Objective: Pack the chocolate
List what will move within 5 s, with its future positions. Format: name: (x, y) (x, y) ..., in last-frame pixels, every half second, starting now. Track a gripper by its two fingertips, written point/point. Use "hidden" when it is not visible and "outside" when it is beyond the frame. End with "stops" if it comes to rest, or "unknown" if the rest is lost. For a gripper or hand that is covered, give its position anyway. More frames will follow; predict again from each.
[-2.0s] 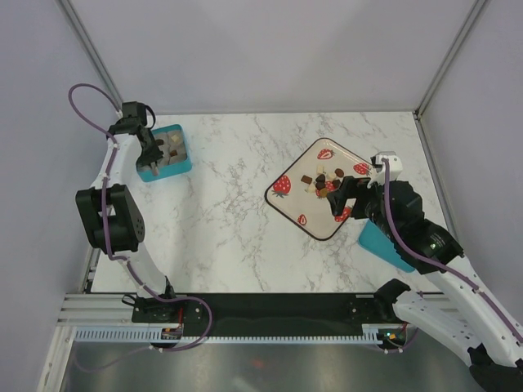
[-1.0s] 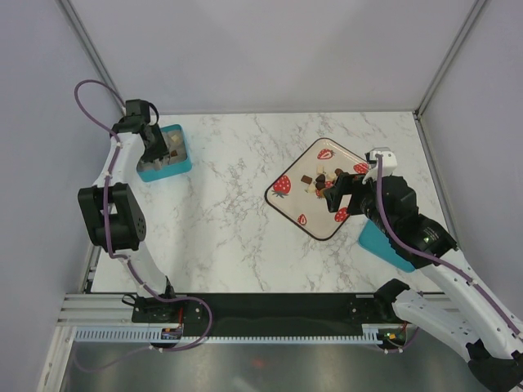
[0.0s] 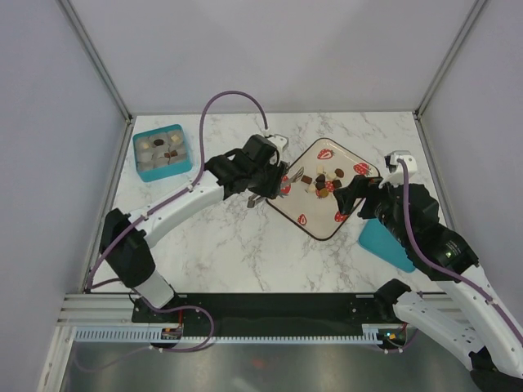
metal tongs: (275, 188) (291, 206) (293, 203) (269, 185) (247, 172) (263, 182) (287, 193) (292, 193) (295, 196) stops
robot's left gripper: (266, 186)/(278, 192) (283, 205)/(294, 212) (287, 204)/(295, 208) (275, 195)/(281, 197) (248, 176)/(254, 177) (258, 183)/(267, 185) (280, 195)/(290, 199) (284, 194)/(295, 199) (287, 196)/(299, 201) (291, 198)/(301, 203) (291, 201)/(300, 205)

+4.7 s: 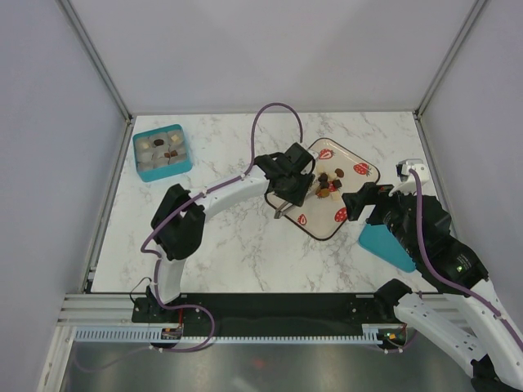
metal tongs: (297, 199) (295, 198) (284, 186) (206, 167) (153, 157) (154, 158) (154, 157) (164, 155) (237, 155) (281, 189) (288, 189)
white chocolate piece: (314, 186) (313, 185) (301, 169) hidden hidden hidden hidden hidden (149, 154) stops
robot's left gripper: (292, 200)/(302, 204) (291, 200)/(298, 204) (279, 187)/(287, 190) (183, 147)/(191, 146) (145, 157)/(152, 153) (150, 161)/(157, 158) (147, 161)/(157, 157) (146, 159)/(158, 154) (234, 159)/(247, 160) (269, 186)/(283, 192) (280, 185)/(293, 194)
robot's right gripper: (344, 194)/(374, 192) (344, 194)/(374, 192) (345, 194)/(375, 192) (342, 196)/(372, 193) (329, 194)/(357, 191) (327, 192)/(355, 189) (328, 191)/(357, 188) (329, 191)/(358, 188) (335, 190)/(365, 187) (338, 192)/(368, 190) (340, 190)/(371, 188)

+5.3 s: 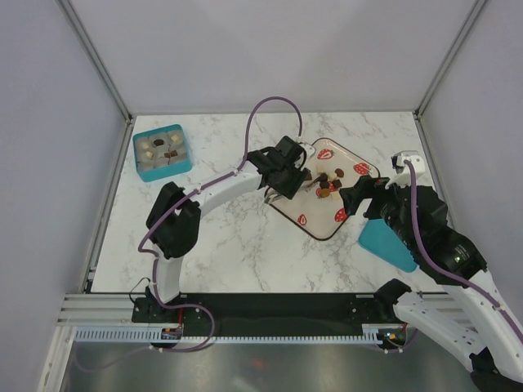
metal tongs: (290, 190) (288, 191) (282, 189) (279, 186) (293, 193) (295, 191) (293, 192) (293, 193) (285, 188) (223, 163) (202, 165)
robot's left gripper: (282, 186)/(294, 194) (283, 191)/(291, 197) (279, 188)/(286, 193) (274, 187)/(282, 191) (286, 191)/(297, 196) (288, 190)/(299, 195) (286, 190)/(295, 194) (287, 192)/(296, 196) (281, 190)/(288, 193) (207, 164)/(214, 164) (171, 177)/(177, 175)

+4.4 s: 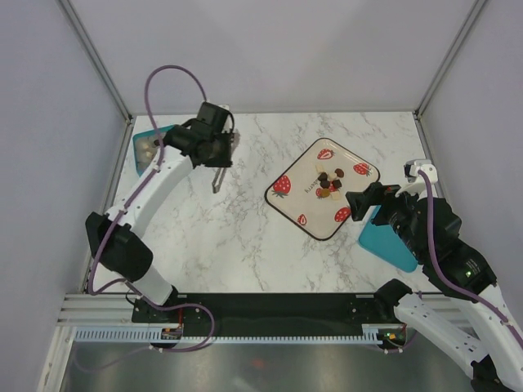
metal tongs: (226, 163) (205, 164) (184, 166) (178, 166) (178, 166) (177, 166) (177, 165) (199, 151) (235, 170) (272, 191) (301, 207)
robot's left gripper: (223, 164)/(230, 164) (172, 177)/(178, 176) (175, 172)/(182, 170) (177, 169)/(183, 167) (176, 171)/(182, 169) (175, 171)/(183, 169) (172, 173)/(183, 170) (188, 154)/(200, 152) (277, 184)/(288, 189) (296, 202)/(307, 209) (298, 206)/(309, 213)
robot's right gripper: (348, 193)/(378, 191) (344, 192)/(374, 190) (341, 192)/(371, 190) (339, 192)/(369, 190) (338, 192)/(368, 190) (338, 192)/(367, 190) (337, 192)/(367, 190) (337, 193)/(366, 190) (340, 194)/(369, 192) (342, 195)/(372, 193) (345, 195)/(375, 193)

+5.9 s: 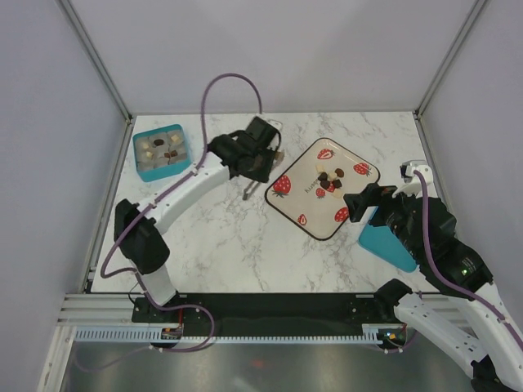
metal tongs: (262, 176) (175, 160) (162, 168) (166, 165) (168, 159) (171, 153) (211, 166) (274, 190) (315, 205) stops
round caramel chocolate: (279, 155) hidden hidden hidden hidden hidden hidden hidden (162, 161) stops
robot's left gripper: (258, 175)/(266, 177) (161, 169)/(169, 167) (161, 175)/(169, 172) (161, 173)/(169, 171) (159, 174)/(169, 171) (160, 168)/(171, 165) (238, 168)/(249, 170) (287, 197)/(297, 202) (307, 205)/(318, 212) (313, 209)/(323, 215) (309, 207)/(316, 211)

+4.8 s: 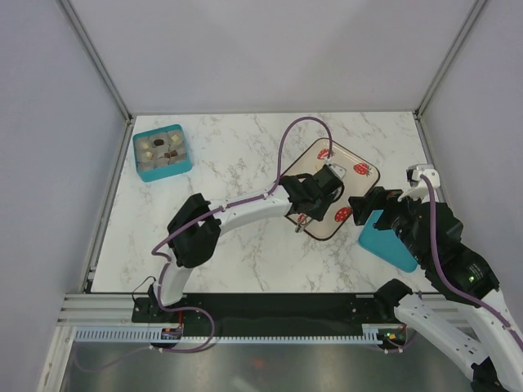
metal tongs: (317, 209) (274, 192) (209, 166) (179, 162) (150, 164) (148, 163) (150, 162) (149, 158) (155, 155) (205, 156) (226, 161)
robot's left gripper: (314, 210)/(321, 214) (282, 185)/(290, 187) (204, 166)/(213, 165) (165, 173)/(173, 169) (148, 173)/(155, 169) (146, 171)/(154, 167) (148, 171)/(156, 168) (145, 171)/(155, 167) (143, 164)/(154, 160) (197, 159)/(210, 157) (223, 169)/(235, 167)
robot's right gripper: (351, 197)/(381, 196) (345, 199)/(375, 197) (319, 180)/(349, 180) (304, 162)/(334, 166) (301, 165)/(330, 168) (301, 165)/(331, 167) (304, 164)/(333, 166) (305, 161)/(335, 163) (305, 160)/(335, 163) (310, 165)/(340, 170) (323, 176)/(353, 182)

